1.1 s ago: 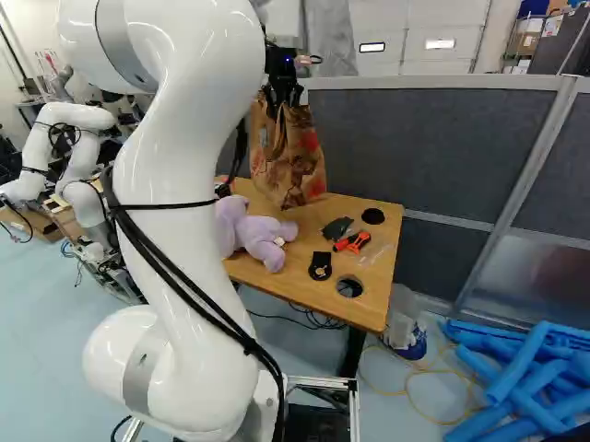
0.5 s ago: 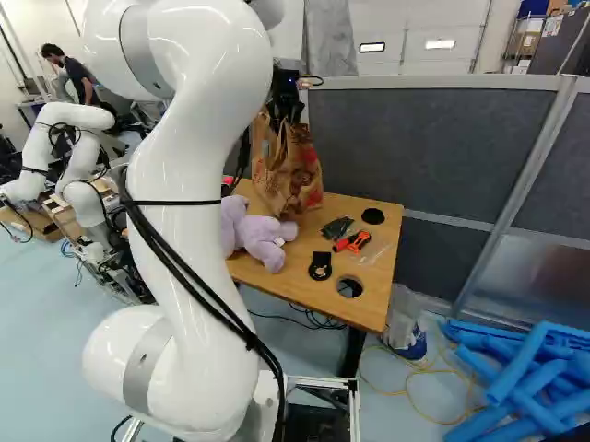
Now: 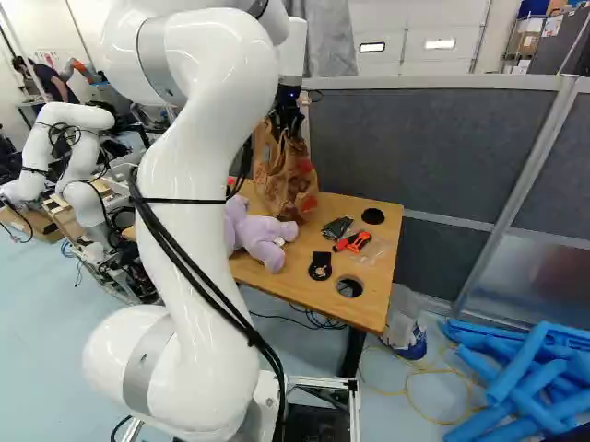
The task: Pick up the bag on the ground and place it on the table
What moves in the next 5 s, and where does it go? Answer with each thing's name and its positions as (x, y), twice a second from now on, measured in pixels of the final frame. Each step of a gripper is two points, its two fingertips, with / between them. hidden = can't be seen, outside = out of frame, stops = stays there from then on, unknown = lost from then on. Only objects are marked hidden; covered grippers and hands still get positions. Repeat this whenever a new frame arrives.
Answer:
robot's right gripper: (281, 161)/(282, 161) (284, 171)/(285, 171) (286, 172)/(291, 172) (273, 165)/(302, 164) (269, 154)/(304, 152) (266, 147)/(303, 144) (261, 138)/(301, 135) (257, 129)/(299, 124) (253, 129)/(298, 125) stops

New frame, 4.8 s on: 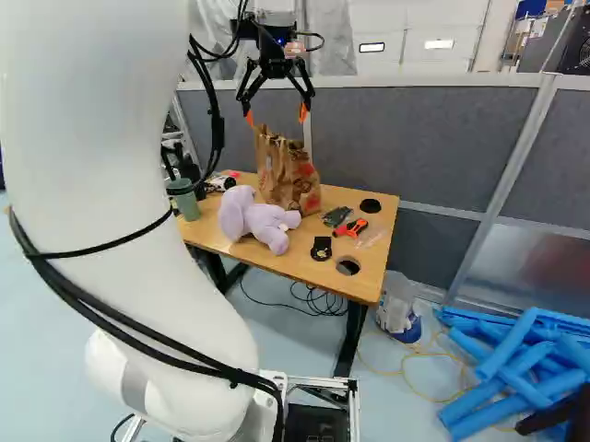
brown paper bag: (288, 175) (291, 166) (293, 160) stops
robot's right gripper: (252, 130)/(298, 126) (252, 130)/(298, 126) (252, 131)/(298, 126) (254, 135)/(299, 129) (258, 143)/(302, 136) (263, 154)/(304, 146) (267, 165)/(307, 157) (269, 178)/(307, 171) (267, 189)/(305, 184) (262, 198)/(301, 195) (257, 205)/(297, 203)

